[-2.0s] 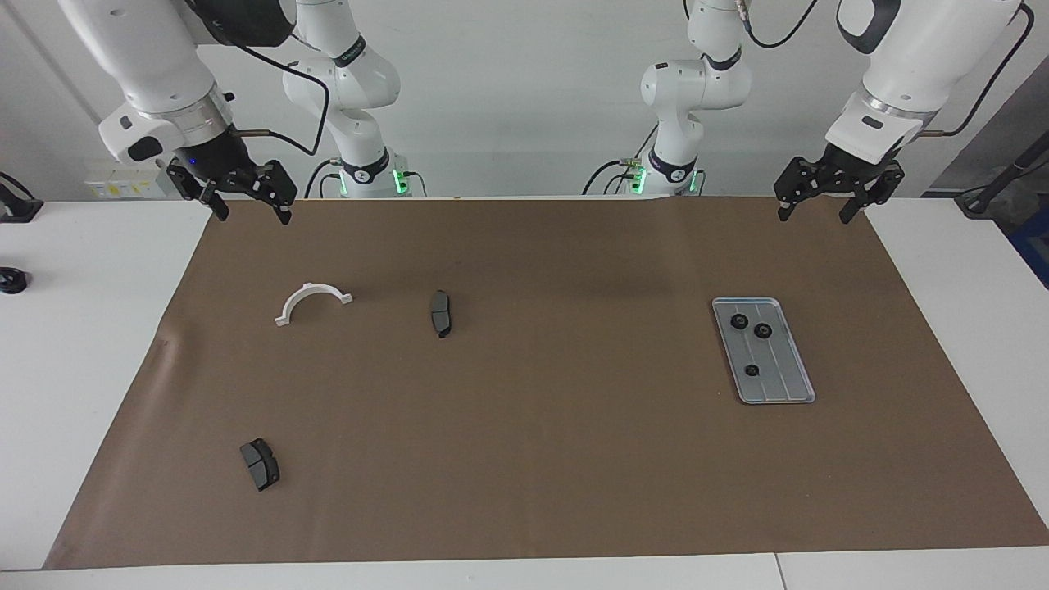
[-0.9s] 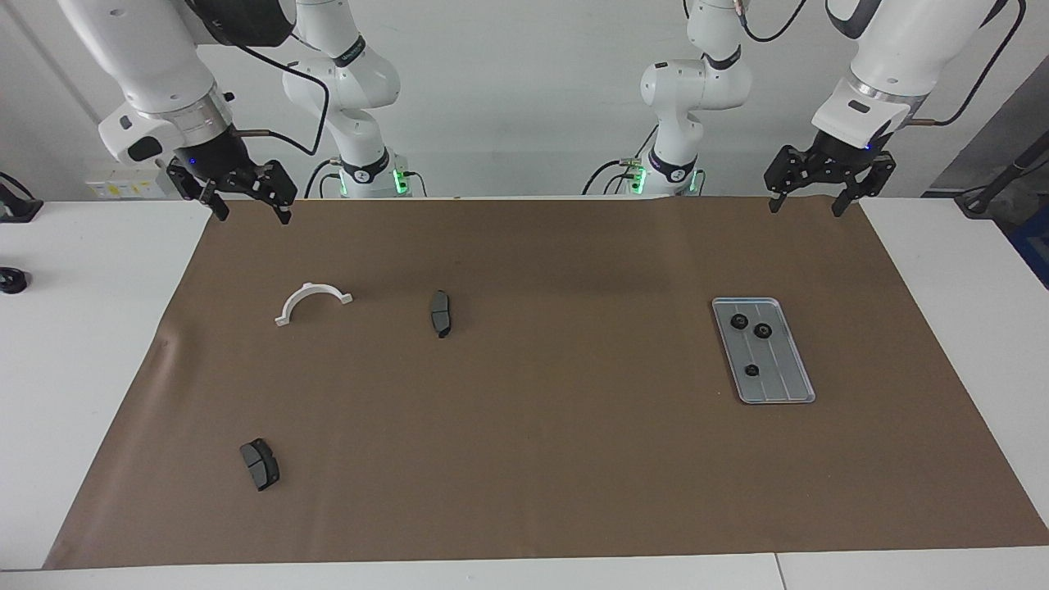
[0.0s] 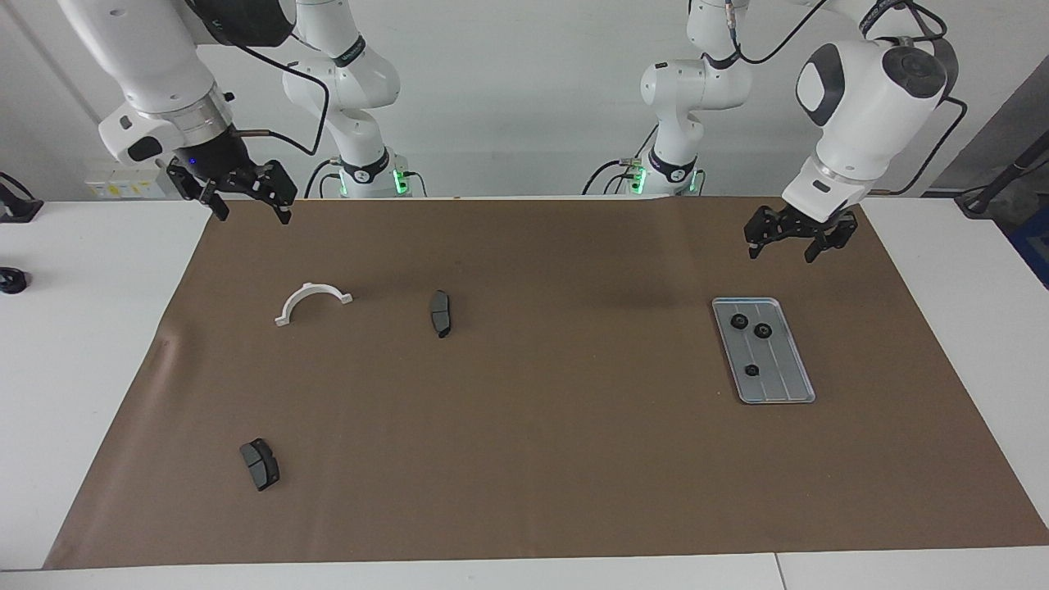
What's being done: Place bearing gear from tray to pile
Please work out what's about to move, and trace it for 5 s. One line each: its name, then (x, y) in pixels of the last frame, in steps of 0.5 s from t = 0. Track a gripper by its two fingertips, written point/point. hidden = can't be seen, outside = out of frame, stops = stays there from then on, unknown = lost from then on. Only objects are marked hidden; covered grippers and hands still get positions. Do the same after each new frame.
robot's left gripper: (754, 256)/(806, 259) (734, 278)/(781, 280) (721, 289)/(764, 289) (727, 299)/(768, 298) (731, 316)/(766, 314) (733, 318)/(761, 316) (733, 319)/(761, 316) (732, 321)/(759, 319) (732, 323)/(758, 321) (735, 325)/(756, 324) (735, 326)/(750, 325)

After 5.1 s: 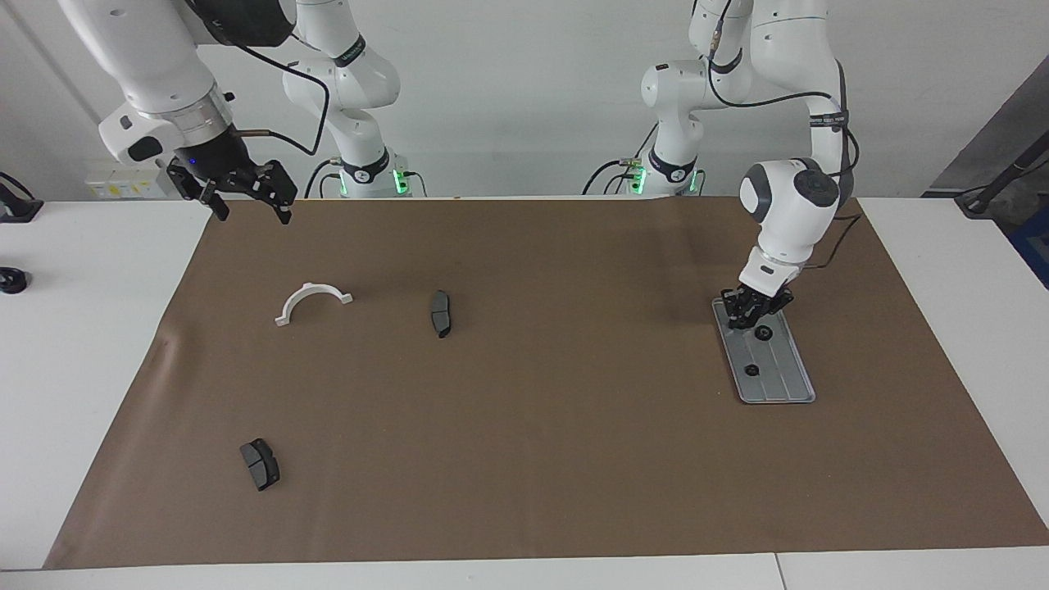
black bearing gear: (739, 321) (753, 294) (716, 295) (651, 311) (577, 337) (531, 356) (528, 363) stops
robot's left gripper: (735, 326)/(750, 325) (750, 297)/(768, 298) (711, 297)/(729, 299) (613, 321)/(631, 325) (548, 349)/(564, 354) (520, 357)/(537, 364) (514, 348)/(557, 364) (579, 332)/(629, 344) (670, 320)/(722, 326) (736, 320)/(786, 324) (734, 324)/(780, 326)
robot's right gripper: (227, 215)/(284, 219) (227, 215)/(284, 219) (227, 215)/(284, 219) (227, 215)/(284, 219) (228, 218)/(286, 221) (262, 280)/(320, 279) (318, 347)/(372, 343) (416, 356)/(466, 355) (499, 357)/(544, 355) (504, 363)/(546, 361) (507, 362)/(540, 360)

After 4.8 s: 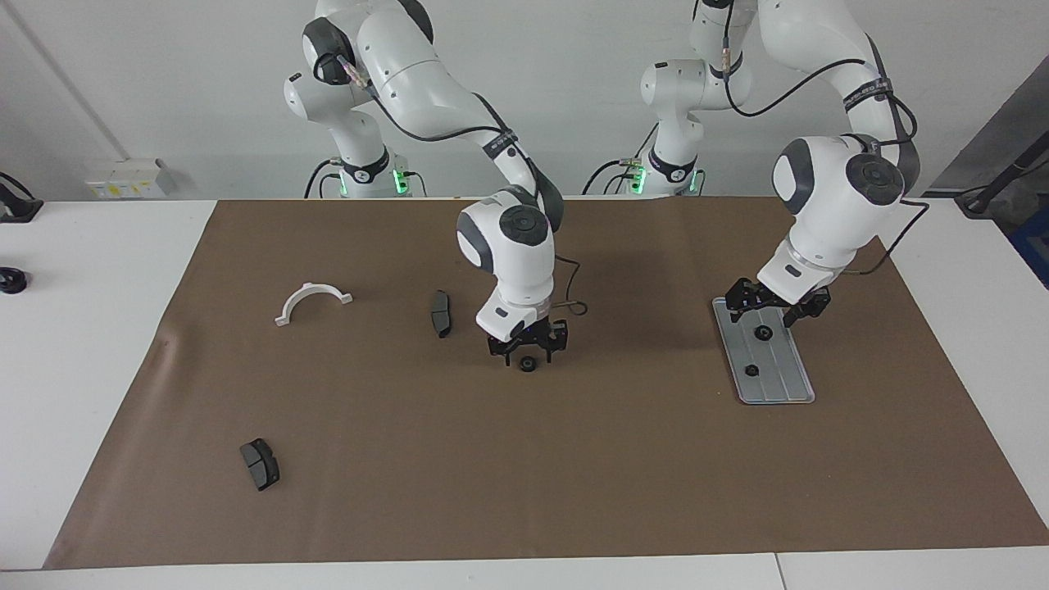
black bearing gear: (528, 364) (528, 364) (528, 364) (513, 362) (492, 360) (412, 365) (309, 379) (300, 379) stops
black bearing gear: (762, 331) (762, 331) (762, 331) (762, 331) (762, 331) (762, 331) (765, 330) (735, 330) (660, 332) (613, 333) (572, 341)
robot's left gripper: (734, 321)/(780, 324) (756, 328)/(801, 329) (746, 327)/(788, 329) (745, 338)/(784, 340) (747, 340)/(781, 343) (756, 338)/(771, 339) (760, 334)/(775, 336) (740, 337)/(757, 341) (652, 334)/(668, 338) (578, 348)/(594, 354) (553, 345)/(576, 354)
robot's right gripper: (511, 361)/(545, 359) (511, 366)/(543, 363) (511, 369)/(541, 365) (516, 368)/(532, 366) (452, 363)/(470, 363) (336, 378)/(355, 376) (289, 383)/(308, 381) (286, 381)/(311, 378) (278, 370)/(330, 364) (307, 346)/(361, 343) (328, 347)/(381, 345)

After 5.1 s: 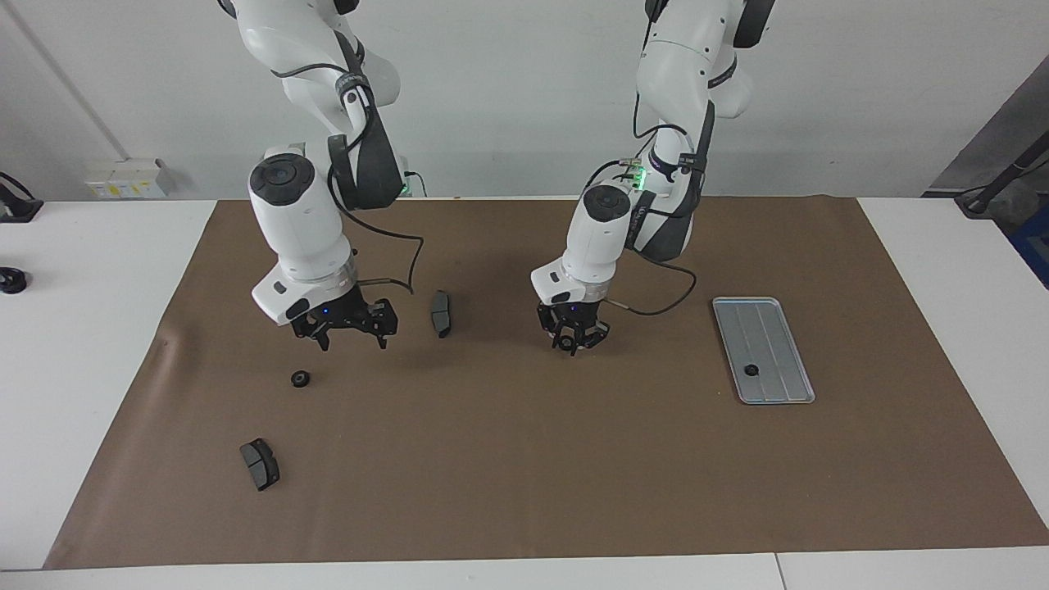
black bearing gear: (566, 343) (563, 345) (562, 346) (562, 346) (558, 346) (552, 347) (540, 348) (451, 352) (400, 354) (359, 354) (354, 353)
small black bearing gear: (751, 370) (751, 370) (751, 370) (751, 370) (751, 370) (751, 370) (751, 370) (753, 362) (725, 353) (607, 342) (565, 341)
robot's left gripper: (552, 344)/(580, 355) (605, 328)/(653, 339) (687, 330)/(735, 333) (731, 345)/(776, 342) (735, 367)/(778, 364) (738, 374)/(774, 373) (745, 375)/(765, 374) (752, 367)/(764, 367) (698, 353)/(710, 356) (589, 341)/(600, 345) (553, 341)/(568, 347)
robot's right gripper: (330, 347)/(382, 345) (397, 351)/(447, 347) (510, 340)/(556, 336) (543, 347)/(586, 340) (541, 349)/(576, 344) (551, 349)/(567, 346) (531, 350)/(548, 349) (434, 350)/(454, 350) (381, 356)/(400, 355) (345, 357)/(362, 355) (342, 352)/(363, 349)

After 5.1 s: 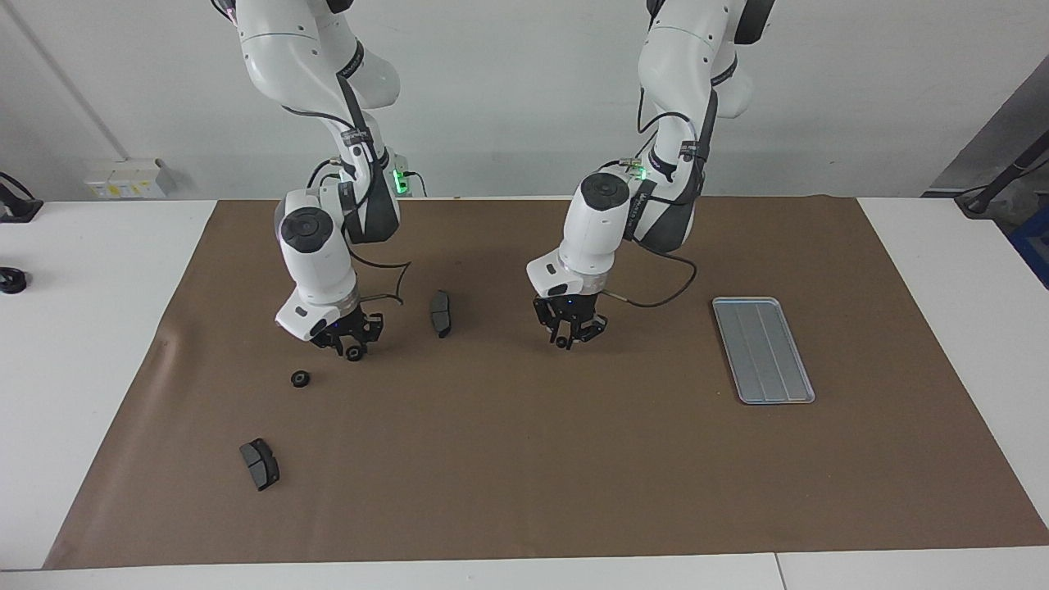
small black bearing gear: (562, 341) (562, 350) (562, 351) (562, 351) (562, 351) (562, 351) (562, 351) (517, 364) (413, 391) (348, 404) (336, 405)
robot's left gripper: (550, 339)/(569, 347) (586, 324)/(633, 338) (703, 301)/(755, 307) (756, 238)/(811, 244) (779, 228)/(838, 234) stops
robot's right gripper: (340, 352)/(366, 349) (345, 350)/(394, 346) (458, 337)/(507, 336) (532, 350)/(576, 351) (541, 351)/(579, 351) (548, 351)/(571, 351) (554, 352)/(565, 352) (532, 362)/(543, 363) (391, 393)/(404, 393) (319, 408)/(331, 407) (308, 404)/(345, 401)

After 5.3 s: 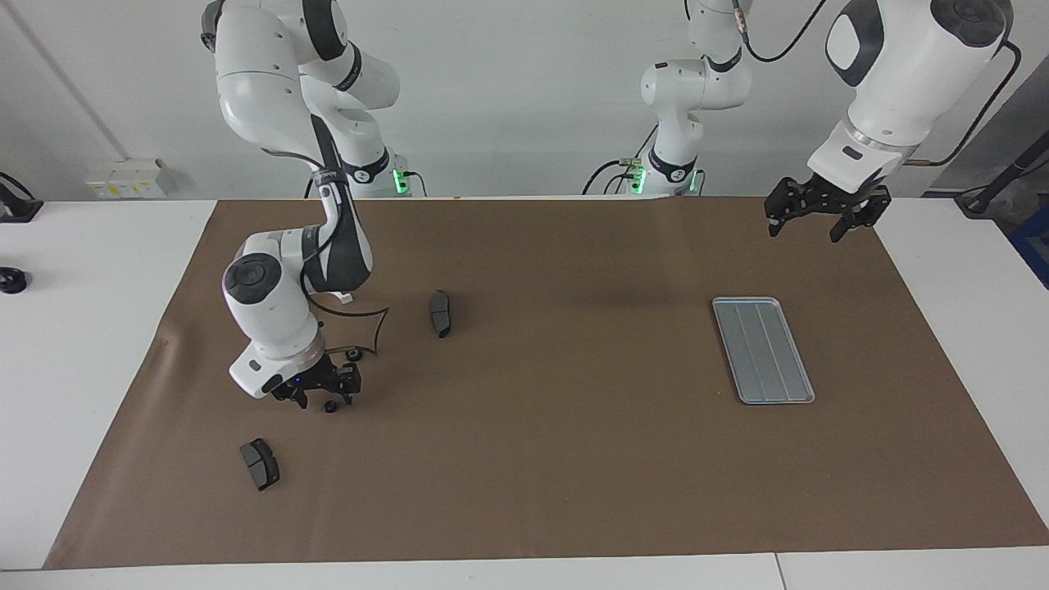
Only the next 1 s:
robot's right gripper: (290, 391)/(342, 391) (229, 302)/(288, 308) (189, 220)/(245, 230)

